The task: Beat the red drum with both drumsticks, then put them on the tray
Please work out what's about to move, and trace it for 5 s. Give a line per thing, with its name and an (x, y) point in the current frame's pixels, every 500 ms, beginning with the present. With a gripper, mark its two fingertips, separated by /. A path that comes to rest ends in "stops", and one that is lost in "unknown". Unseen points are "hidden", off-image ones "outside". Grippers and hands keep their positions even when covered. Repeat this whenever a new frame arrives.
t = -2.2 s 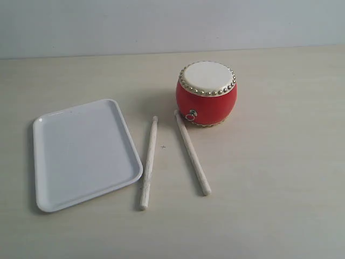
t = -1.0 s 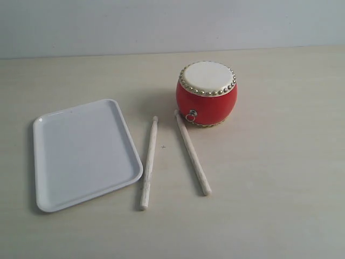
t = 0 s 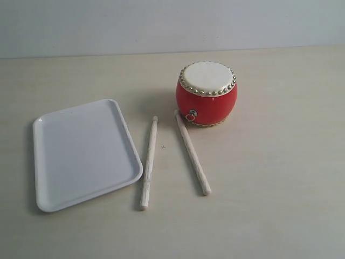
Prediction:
wooden drumstick: (192, 153) (192, 153) (192, 153) (192, 153) (192, 153) (192, 153) (192, 153) (196, 150) (199, 127) (202, 62) (247, 56)
robot's right gripper: outside outside (255, 130)/(255, 130) (219, 155)/(232, 151) (197, 170)/(218, 163) (190, 171)/(211, 165) (186, 166)/(206, 161) (193, 173)/(209, 169) (203, 152)/(212, 149) (207, 92)/(217, 88) (253, 82)/(265, 77)

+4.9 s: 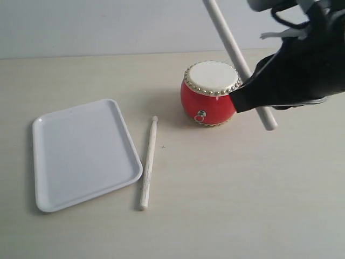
wooden drumstick: (237, 58) (287, 47) (282, 60) (280, 62) (281, 61) (280, 62) (281, 63) (285, 69) (284, 72) (281, 73) (280, 74)
robot's left gripper: outside outside (53, 89)/(54, 89) (95, 125)/(95, 125) (155, 143)/(168, 144) (142, 180)/(163, 183) (131, 183)/(152, 189) (164, 190)/(186, 195) (150, 170)/(172, 172) (140, 150)/(160, 150) (143, 153)/(162, 154)
robot's right gripper: (244, 94)/(255, 89) (285, 70)/(297, 64) (289, 96)/(301, 89) (288, 98)/(299, 91) (287, 95)/(298, 88) (286, 96)/(297, 89) (287, 98)/(299, 91) (298, 109)/(309, 101) (297, 108)/(308, 101) (291, 114)/(302, 106) (293, 112)/(303, 105)

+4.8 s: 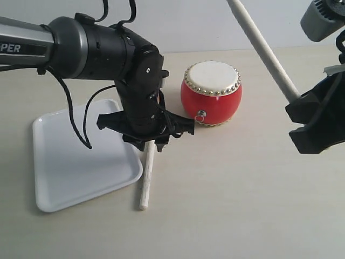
wooden drumstick: (280, 74) (280, 73) (280, 72) (280, 72) (280, 72) (280, 72) (288, 71) (285, 93) (277, 106) (260, 110) (258, 98)
wooden drumstick: (149, 163) (152, 165) (159, 170) (169, 173) (170, 173) (170, 173) (165, 160) (138, 135) (101, 101) (115, 87) (122, 100)
robot's left gripper: (145, 147)/(163, 148) (149, 162)/(168, 163) (150, 174)/(169, 175) (162, 191)/(182, 193) (162, 188)/(182, 189) (165, 188)/(182, 188) (165, 174)/(175, 175) (116, 169)/(127, 171) (84, 125)/(95, 127) (104, 109)/(113, 112) (109, 118)/(117, 122)
robot's right gripper: (292, 113)/(303, 106) (292, 111)/(303, 103) (292, 110)/(303, 102) (292, 110)/(303, 102) (292, 110)/(303, 102) (292, 110)/(303, 102) (297, 112)/(308, 104) (301, 147)/(311, 140) (294, 135)/(304, 130) (266, 132)/(275, 129) (268, 118)/(278, 116)

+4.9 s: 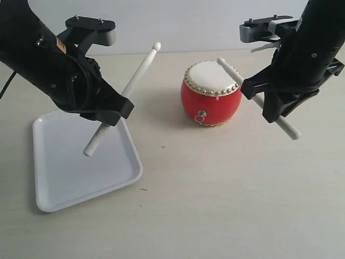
wooden drumstick: (259, 99) (256, 97) (265, 73) (282, 56) (287, 64) (275, 89) (270, 93) (290, 46) (269, 104) (262, 106) (270, 54)
wooden drumstick: (122, 99) (123, 101) (129, 94) (154, 81) (172, 84) (161, 78) (151, 52) (168, 101) (155, 69) (152, 54) (165, 61)
robot's left gripper: (109, 118)/(117, 122) (109, 118)/(117, 122) (111, 111)/(119, 116) (136, 88)/(143, 93) (154, 106)/(161, 111) (147, 67)/(154, 72) (134, 67)/(141, 71) (152, 117)/(158, 120) (149, 96)/(156, 100) (135, 71)/(142, 74) (162, 129)/(169, 133)
robot's right gripper: (267, 119)/(276, 116) (267, 81)/(276, 78) (267, 71)/(276, 68) (292, 88)/(302, 86) (292, 92)/(302, 89) (288, 100)/(298, 97) (267, 130)/(276, 127) (291, 76)/(301, 73) (274, 92)/(283, 90) (261, 154)/(269, 152) (282, 84)/(291, 81)

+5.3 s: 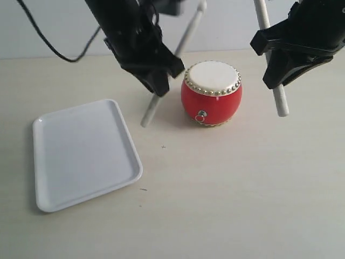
wooden drumstick: (270, 51) (189, 83) (108, 114) (112, 133) (114, 135) (101, 145) (105, 143) (110, 142) (113, 141) stops
wooden drumstick: (174, 64) (96, 87) (18, 111) (16, 106) (19, 103) (20, 103) (37, 115) (54, 128) (65, 135) (66, 139) (76, 147)
robot's left gripper: (159, 94)/(166, 98) (71, 137)/(80, 139) (20, 143)/(30, 141) (19, 137)/(28, 136) (23, 134)/(32, 133) (24, 135)/(33, 133) (35, 153)/(43, 150) (68, 169)/(76, 163) (73, 160)/(80, 154) (73, 161)/(80, 156) (70, 169)/(85, 157)
robot's right gripper: (268, 84)/(278, 82) (177, 137)/(187, 134) (110, 141)/(119, 138) (113, 156)/(122, 154) (116, 159)/(125, 157) (115, 160)/(127, 156) (129, 119)/(129, 119) (133, 102)/(133, 102) (135, 91)/(135, 91) (139, 89)/(139, 89) (139, 89)/(139, 89)

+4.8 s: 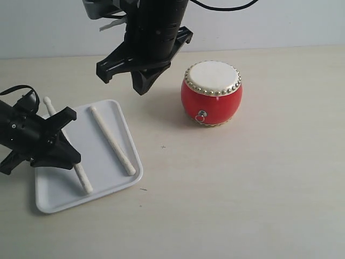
wooden drumstick: (68, 145) (88, 148) (99, 144) stops
robot's left gripper: (74, 166)/(81, 160) (69, 171)/(86, 157) (66, 154)/(66, 154) (20, 60)/(20, 60) outside outside outside outside outside outside outside
robot's right gripper: (139, 89)/(139, 89) (140, 88)/(140, 88) outside outside outside (344, 100)/(344, 100) stops

